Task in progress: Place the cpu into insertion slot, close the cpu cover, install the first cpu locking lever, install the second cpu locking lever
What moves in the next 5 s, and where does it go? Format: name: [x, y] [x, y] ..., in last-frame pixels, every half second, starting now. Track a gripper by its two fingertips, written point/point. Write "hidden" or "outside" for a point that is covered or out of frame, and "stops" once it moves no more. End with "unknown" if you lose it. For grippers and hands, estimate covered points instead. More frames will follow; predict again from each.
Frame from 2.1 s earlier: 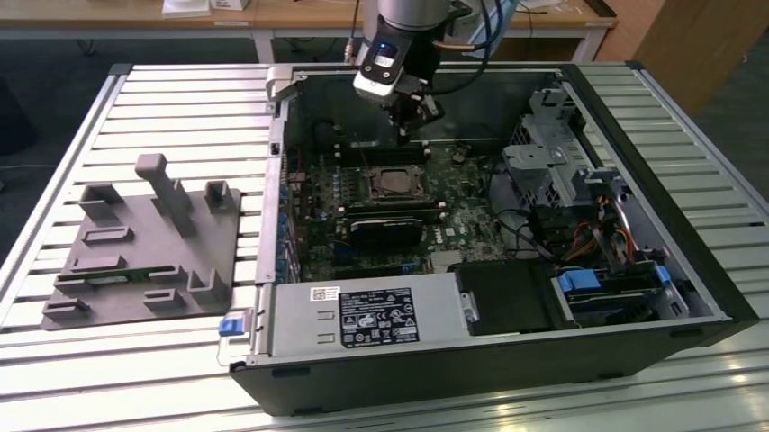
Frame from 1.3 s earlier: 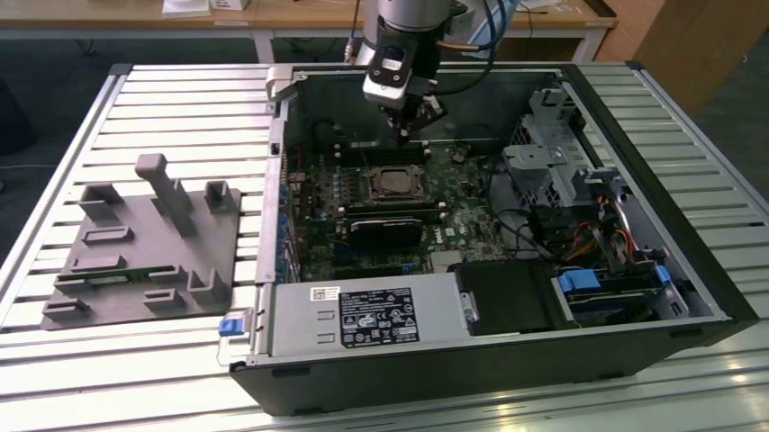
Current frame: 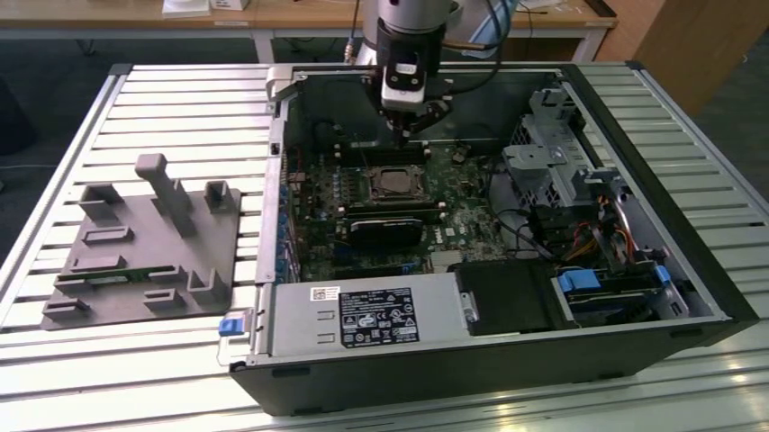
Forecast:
gripper: [400, 154]/[399, 154] [400, 154]/[400, 154] [400, 154]/[399, 154] [400, 154]/[399, 154] [400, 154]/[399, 154] [400, 154]/[399, 154] [399, 155]/[399, 155] [399, 155]/[399, 155] [399, 155]/[399, 155] [393, 150]/[393, 150] [382, 151]/[381, 151]

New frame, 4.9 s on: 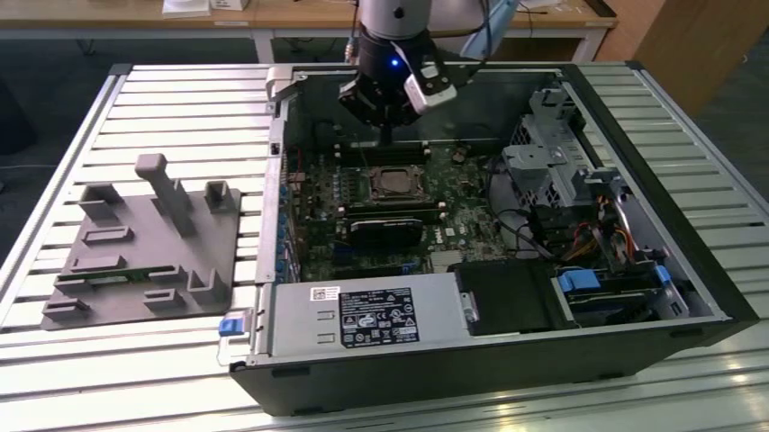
gripper: [384, 151]/[384, 151] [376, 152]/[375, 152] [367, 153]/[367, 153] [359, 154]/[359, 154] [353, 155]/[352, 155] [350, 155]/[350, 155] [350, 152]/[349, 152] [350, 149]/[349, 149] [353, 148]/[352, 148] [364, 148]/[363, 148] [377, 148]/[377, 148]

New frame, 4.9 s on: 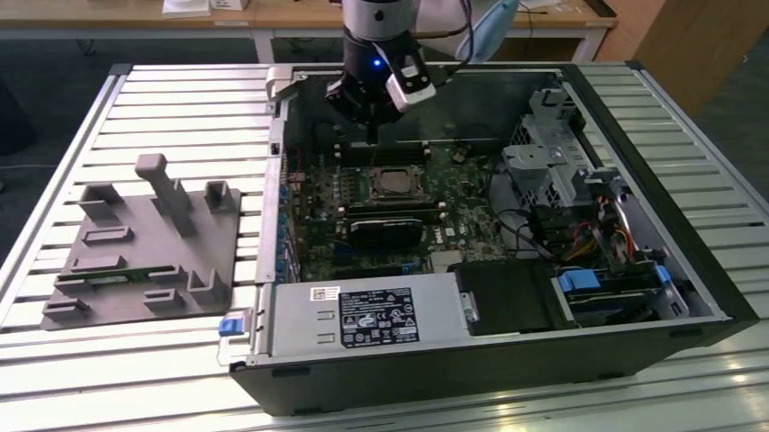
metal cpu locking lever: [374, 152] [385, 157] stops
gripper: [374, 148]/[374, 148] [382, 148]/[382, 148] [382, 146]/[382, 146] [382, 148]/[381, 148] [385, 150]/[385, 150] [388, 151]/[388, 151] [389, 153]/[389, 153] [390, 155]/[390, 155] [392, 158]/[391, 158] stops

